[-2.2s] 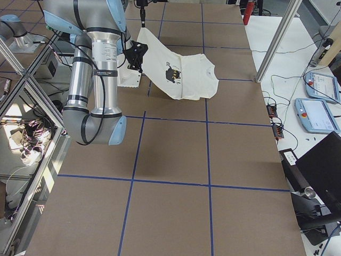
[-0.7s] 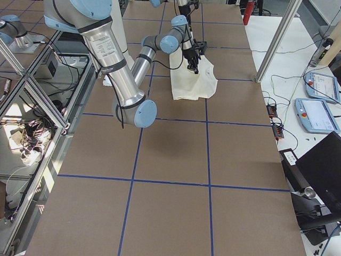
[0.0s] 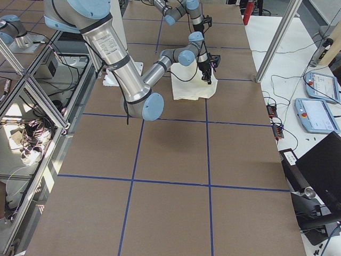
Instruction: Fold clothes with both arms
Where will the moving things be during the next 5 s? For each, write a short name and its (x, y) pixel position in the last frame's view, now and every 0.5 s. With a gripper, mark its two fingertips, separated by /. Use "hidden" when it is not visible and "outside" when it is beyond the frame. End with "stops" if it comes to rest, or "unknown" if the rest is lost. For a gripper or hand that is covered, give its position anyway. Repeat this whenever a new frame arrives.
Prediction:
robot's left gripper: (204, 46)/(204, 46) (205, 49)/(205, 49) (205, 49)/(205, 49) (205, 48)/(205, 50) (196, 45)/(194, 50) (179, 50)/(177, 54) (176, 53)/(174, 56) (174, 54)/(173, 57) (173, 55)/(173, 58) stops
robot's right gripper: (210, 84)/(210, 84) (213, 90)/(213, 90) (215, 92)/(215, 92) (217, 90)/(216, 95) (218, 85)/(216, 94) stops

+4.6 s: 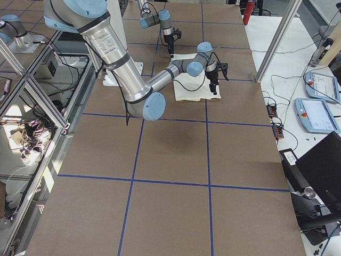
cream T-shirt: (196, 77) (195, 77) (195, 76) (207, 68) (212, 65) (214, 65) (215, 65) (215, 65) (215, 65) (215, 65) (213, 67)
robot's left gripper: (173, 56)/(173, 58) (173, 57)/(173, 57) (182, 52)/(182, 52) (210, 44)/(210, 44) (231, 45)/(231, 45) (231, 40)/(229, 45) (226, 36)/(223, 42) stops
robot's right gripper: (217, 85)/(216, 94) (217, 86)/(215, 95) (217, 86)/(215, 95) (217, 85)/(215, 94) (217, 84)/(215, 93) (215, 81)/(213, 90) (216, 73)/(213, 81) (214, 75)/(211, 81) (212, 76)/(210, 81) (211, 76)/(209, 81) (210, 78)/(210, 78)

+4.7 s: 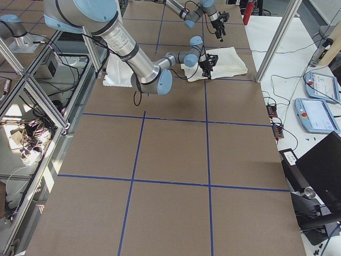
cream T-shirt: (215, 65) (212, 68) (208, 72) (206, 75) stops
robot's right gripper: (210, 78)/(210, 79) (210, 77)/(210, 78) (199, 84)/(199, 85) (193, 82)/(191, 87) (192, 75)/(190, 85) (195, 79)/(194, 85) (196, 80)/(195, 84) (196, 82)/(196, 82) (196, 83)/(196, 83) (194, 86)/(194, 86) (196, 79)/(195, 87)

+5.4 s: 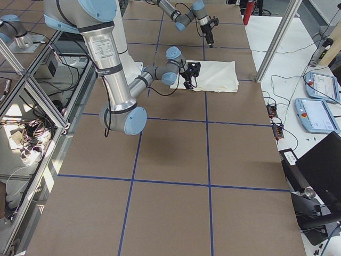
robot's left gripper: (213, 44)/(212, 48) (186, 49)/(185, 51) (175, 59)/(176, 60) (175, 60)/(176, 61) stops
robot's right gripper: (195, 77)/(193, 88) (190, 77)/(186, 89) (189, 77)/(184, 89) (189, 77)/(184, 89) (188, 77)/(184, 89) (188, 77)/(184, 89) (188, 77)/(184, 89) (189, 77)/(184, 89) (188, 77)/(184, 88) (188, 73)/(183, 84) (182, 72)/(175, 81)

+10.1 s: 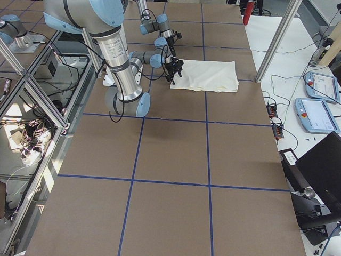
robot's right gripper: (181, 77)/(174, 84) (181, 77)/(175, 83) (179, 80)/(179, 80) (180, 81)/(177, 84) (181, 78)/(175, 85) (181, 78)/(175, 85) (181, 79)/(176, 85) (180, 81)/(177, 85) (181, 80)/(179, 82) (181, 81)/(181, 81) (180, 75)/(179, 75)

